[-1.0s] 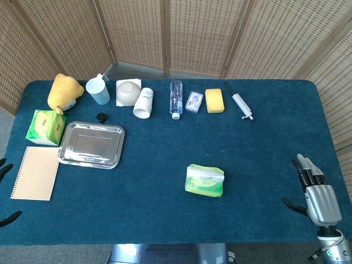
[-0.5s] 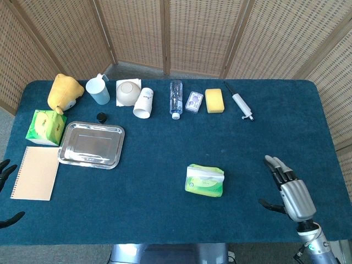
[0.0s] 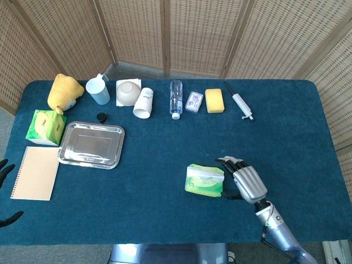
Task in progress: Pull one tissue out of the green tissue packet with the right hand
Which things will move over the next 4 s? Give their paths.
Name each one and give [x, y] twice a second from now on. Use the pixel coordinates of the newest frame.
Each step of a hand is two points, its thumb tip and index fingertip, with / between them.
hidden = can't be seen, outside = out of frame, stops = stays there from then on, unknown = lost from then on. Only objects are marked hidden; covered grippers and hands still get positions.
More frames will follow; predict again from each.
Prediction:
white tissue: [205, 174] [205, 174] [204, 171] [199, 164] [193, 162] [156, 193] [151, 201] [157, 202] [157, 202]
right robot hand: [222, 193]/[216, 160] [213, 186]/[211, 162] [210, 179]/[213, 172] [206, 172]/[212, 172] [201, 174]/[208, 174] [167, 201]/[170, 199] [162, 208]/[160, 204] [181, 197]/[159, 170] [199, 186]/[179, 156]

